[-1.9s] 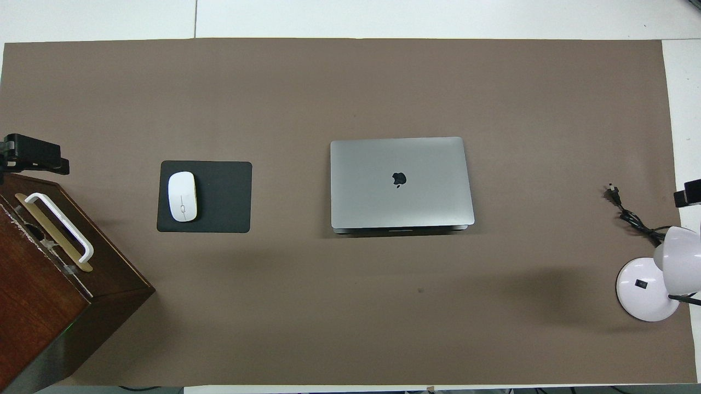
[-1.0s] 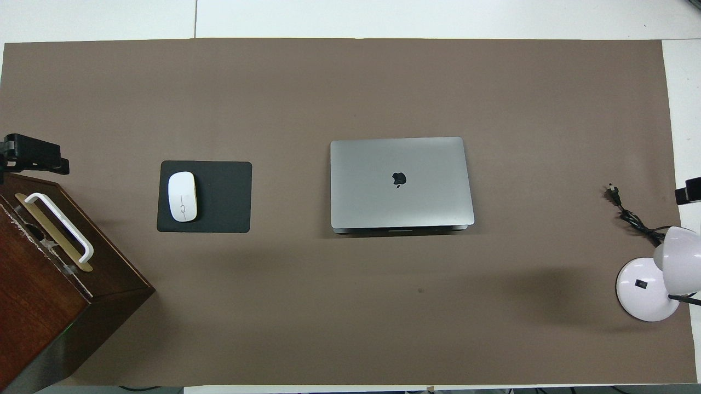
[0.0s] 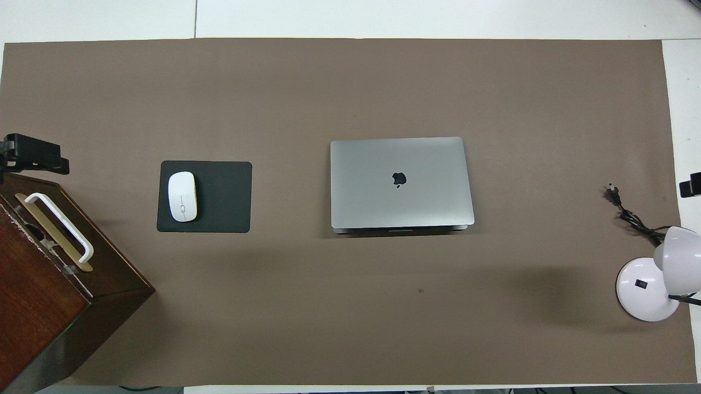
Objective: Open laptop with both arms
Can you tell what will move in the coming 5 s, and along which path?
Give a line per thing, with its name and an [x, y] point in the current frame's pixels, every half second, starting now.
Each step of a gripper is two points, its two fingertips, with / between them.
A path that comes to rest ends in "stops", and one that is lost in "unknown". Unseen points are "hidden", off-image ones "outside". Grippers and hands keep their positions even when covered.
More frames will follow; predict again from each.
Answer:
robot's left gripper: [59, 165]/outside [59, 165]/outside [58, 162]/outside [67, 161]/[2, 170] [60, 154]/[18, 161] [50, 148]/[50, 148] [131, 161]/[130, 161] [192, 193]/[192, 193] [239, 207]/[239, 207] [283, 216]/[282, 216] [314, 229]/[314, 229]
robot's right gripper: outside/[687, 190] outside/[653, 162] [617, 160]/[584, 141] [533, 180]/[512, 146] [519, 210]/[497, 178] [520, 213]/[500, 182] [495, 202]/[481, 169] [493, 199]/[481, 165] [488, 197]/[478, 166] [469, 191]/[461, 160] [462, 181]/[454, 150]

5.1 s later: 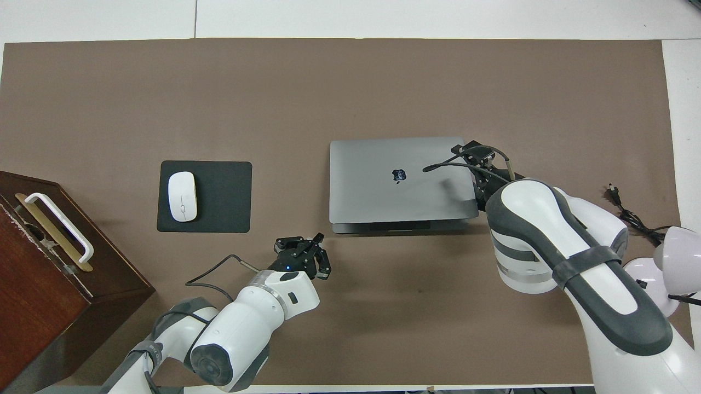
robot's left gripper: [319, 232]/[318, 232] [330, 228]/[330, 228] [340, 224]/[339, 224] stops
robot's right gripper: [462, 181]/[454, 150] [462, 181]/[454, 150] [462, 185]/[454, 154] [462, 187]/[453, 157] [461, 188]/[452, 157] [461, 187]/[452, 157] [461, 188]/[452, 158] [461, 192]/[458, 159] [462, 192]/[460, 158] [462, 182]/[461, 148] [466, 165]/[466, 130]

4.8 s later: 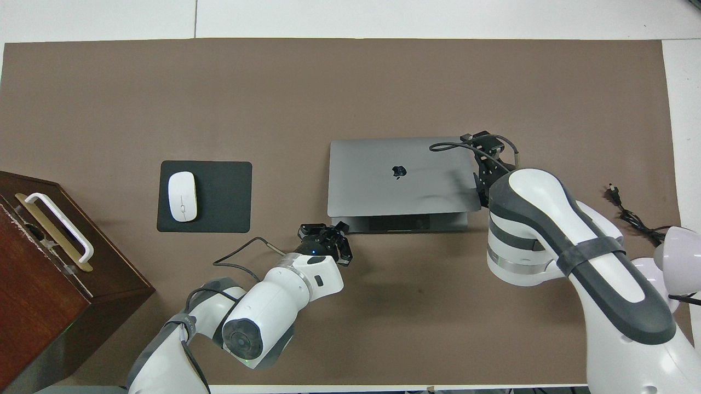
silver laptop: [401, 185] [401, 184] [401, 184] [401, 181] [401, 172] stops
robot's right gripper: [463, 173]/[462, 139] [467, 160]/[468, 125] [470, 146]/[473, 110] [472, 133]/[476, 95] [477, 125]/[482, 87] [480, 116]/[487, 77] [480, 115]/[487, 76] [449, 126]/[452, 87] [439, 131]/[442, 93] [442, 128]/[446, 89] [442, 158]/[451, 119]

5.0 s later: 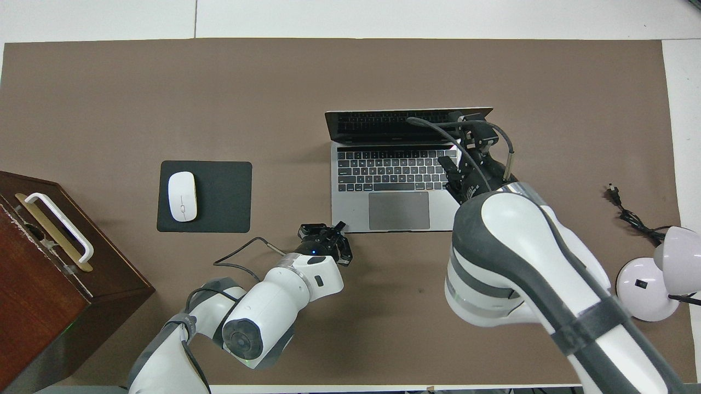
robot's left gripper: [341, 222]/[341, 222] [341, 222]/[341, 221] [338, 214]/[338, 213] [336, 208]/[336, 208] [326, 208]/[326, 208] [302, 209]/[302, 209] [253, 209]/[253, 209] [222, 205]/[206, 203] [183, 195]/[133, 195] [113, 179]/[60, 187] [71, 173]/[7, 181]
robot's right gripper: [444, 155]/[452, 115] [437, 181]/[448, 142] [442, 137]/[463, 91] [507, 45]/outside [595, 59]/[568, 36] [683, 141]/[627, 137] [689, 185]/[631, 180] [693, 170]/[635, 168] [697, 166]/[639, 164] [689, 169]/[631, 168] [684, 161]/[625, 161]

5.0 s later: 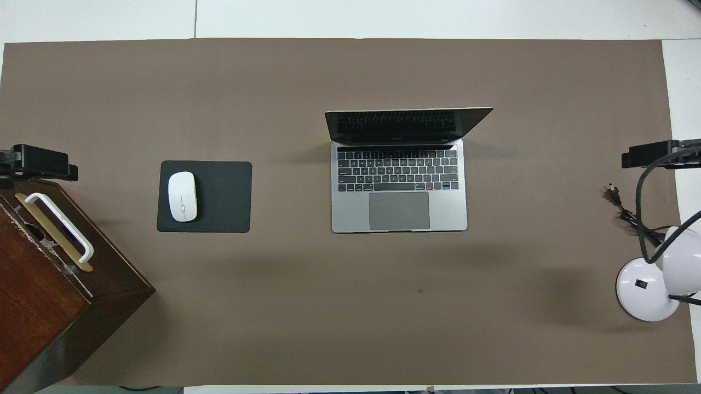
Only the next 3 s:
robot's left gripper: [70, 172]/[6, 180] [68, 173]/[3, 181] [67, 171]/[2, 179] [64, 159]/outside stops
robot's right gripper: [686, 160]/[627, 160] [691, 153]/[632, 153] outside/[650, 139] [692, 146]/[634, 144] [692, 150]/[634, 148] [689, 161]/[631, 160] outside/[644, 162]

